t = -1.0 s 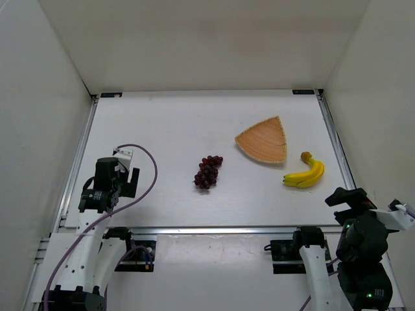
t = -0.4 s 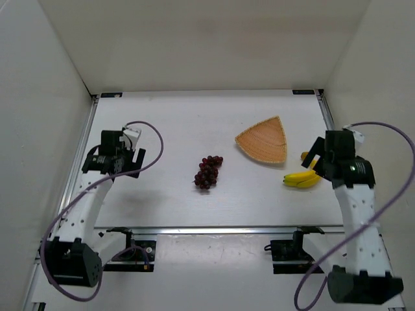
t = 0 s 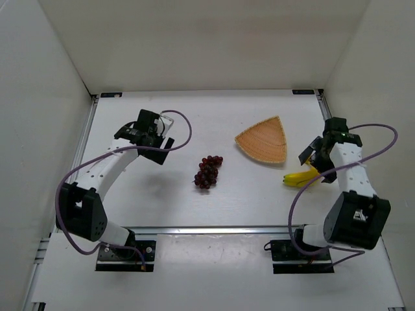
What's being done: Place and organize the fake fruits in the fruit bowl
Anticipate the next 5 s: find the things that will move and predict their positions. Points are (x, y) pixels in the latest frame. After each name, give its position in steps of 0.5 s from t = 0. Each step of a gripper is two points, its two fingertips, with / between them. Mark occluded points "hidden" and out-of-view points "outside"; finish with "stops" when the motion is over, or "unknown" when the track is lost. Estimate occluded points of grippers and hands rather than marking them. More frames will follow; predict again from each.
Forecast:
yellow banana bunch: (306, 172) (309, 168) (302, 157) (272, 141) (268, 139) stops
dark red grape bunch: (207, 172) (207, 172) (207, 172) (207, 172) (207, 171) (220, 140) (246, 129) (255, 135) stops
robot's left gripper: (142, 150)/(161, 160) (160, 151)/(177, 163) (176, 154)/(190, 169) (198, 159)/(210, 174) (202, 173)/(211, 183) (215, 145)/(218, 148) (245, 125)/(248, 130) (251, 128)/(260, 145) (230, 107)/(243, 126) (100, 140)/(123, 143) (96, 171)/(120, 168)
robot's right gripper: (303, 165)/(322, 180) (304, 175)/(309, 180) (304, 145)/(312, 151) (268, 141)/(281, 144) (270, 123)/(289, 129) (279, 133)/(299, 140) (290, 139)/(308, 151) (299, 138)/(316, 151) (300, 139)/(318, 153) (296, 159)/(314, 174) (296, 158)/(312, 174)

